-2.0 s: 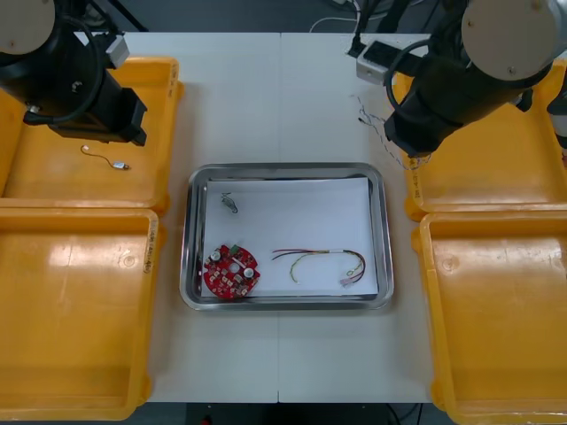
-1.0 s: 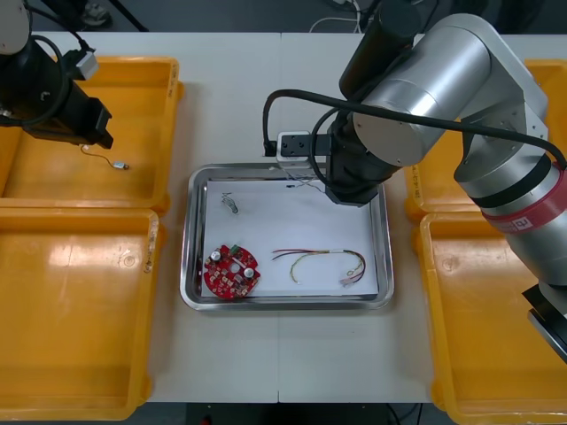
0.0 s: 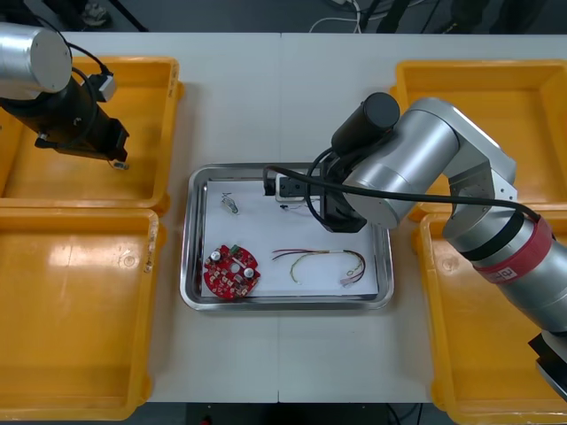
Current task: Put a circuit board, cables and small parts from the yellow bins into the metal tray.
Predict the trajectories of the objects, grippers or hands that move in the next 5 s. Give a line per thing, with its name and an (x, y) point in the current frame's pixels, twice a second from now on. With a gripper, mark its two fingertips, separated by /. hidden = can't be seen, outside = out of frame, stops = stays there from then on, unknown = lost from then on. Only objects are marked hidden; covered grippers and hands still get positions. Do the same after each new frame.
small silver component with thin wire: (106, 159) (106, 159) (106, 159) hidden (111, 162) (116, 165) (117, 165) (113, 157) (108, 152) (106, 149) (113, 151)
robot's left gripper: (123, 158)/(97, 154) (124, 162)/(99, 159) (130, 165)/(106, 162) (133, 167)/(109, 164) (134, 165)/(110, 162) (123, 163)/(123, 163) (123, 163)/(123, 163) (116, 157)/(116, 157) (105, 146)/(105, 146) (104, 147)/(104, 147) (110, 145)/(110, 145)
robot's right gripper: (327, 200)/(327, 199) (329, 201)/(329, 200) (329, 215)/(329, 188) (341, 226)/(341, 199) (357, 222)/(356, 194) (353, 193)/(354, 164) (372, 180)/(382, 152) (421, 161)/(434, 135) (447, 149)/(467, 127) (480, 131)/(510, 118) (529, 140)/(562, 135)

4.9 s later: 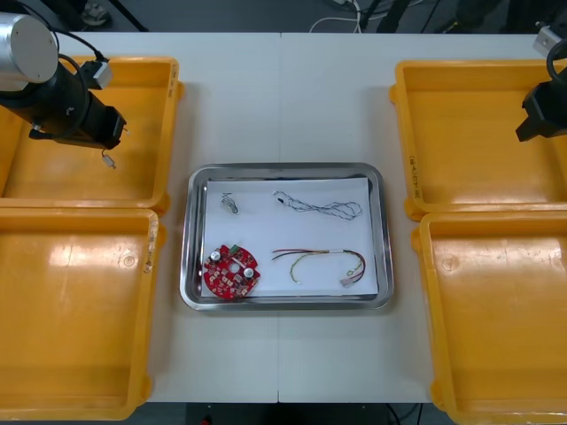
small silver component with thin wire: (112, 149) (119, 161) (119, 161) (119, 161) (119, 161) (119, 161) (119, 161) (119, 161) (119, 161) (120, 162) (124, 165)
robot's left gripper: (110, 145)/(110, 145) (116, 150)/(103, 149) (122, 152)/(97, 149) (114, 160)/(88, 157) (109, 151)/(82, 147) (112, 163)/(86, 159) (112, 163)/(87, 159) (119, 164)/(94, 160) (124, 172)/(99, 167) (128, 175)/(105, 170) (120, 171)/(114, 170)
robot's right gripper: (520, 137)/(552, 131) (552, 162)/outside (564, 192)/outside (551, 188)/outside (550, 194)/outside (558, 209)/outside (555, 217)/outside (551, 227)/outside (549, 234)/outside (555, 250)/outside (555, 251)/outside

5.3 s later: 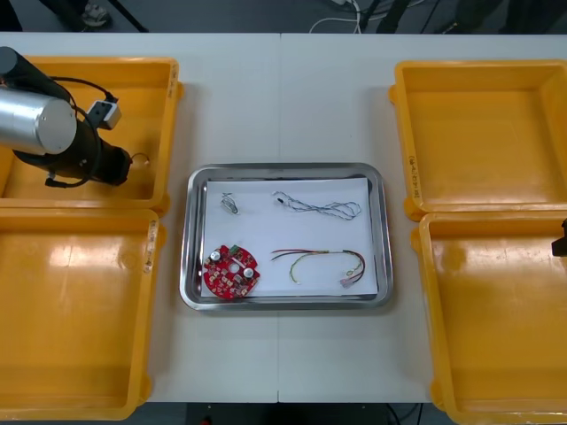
small silver component with thin wire: (127, 166) (103, 158) (107, 155) (149, 158) (192, 161) (241, 169) (257, 187) (259, 193) stops
robot's left gripper: (119, 174)/(113, 173) (90, 169)/(84, 168) (74, 160)/(67, 159) (121, 155)/(114, 154) (178, 165)/(171, 164) (234, 174)/(228, 174) (249, 192)/(243, 192) (251, 197)/(245, 196) (252, 197)/(246, 196) (262, 198)/(236, 194) (262, 198)/(236, 193)
robot's right gripper: (555, 251)/outside (555, 251)/outside (552, 251)/outside (542, 243)/outside stops

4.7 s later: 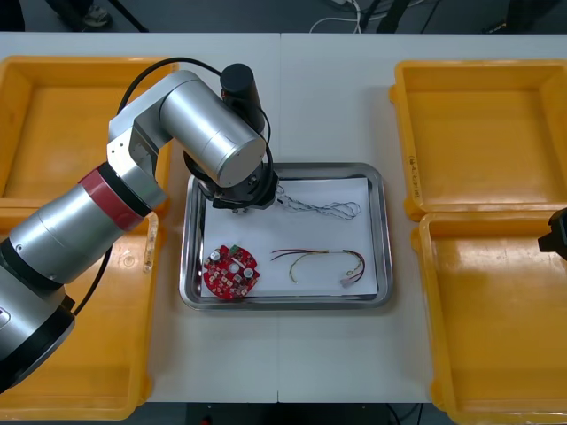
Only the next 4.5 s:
robot's left gripper: (261, 198)/(235, 194) (261, 193)/(233, 189) (220, 169)/(189, 167) (167, 151)/(135, 152) (112, 169)/(80, 168) (68, 201)/(34, 204) (37, 234)/(3, 233) (17, 248)/outside (16, 258)/outside (17, 257)/outside

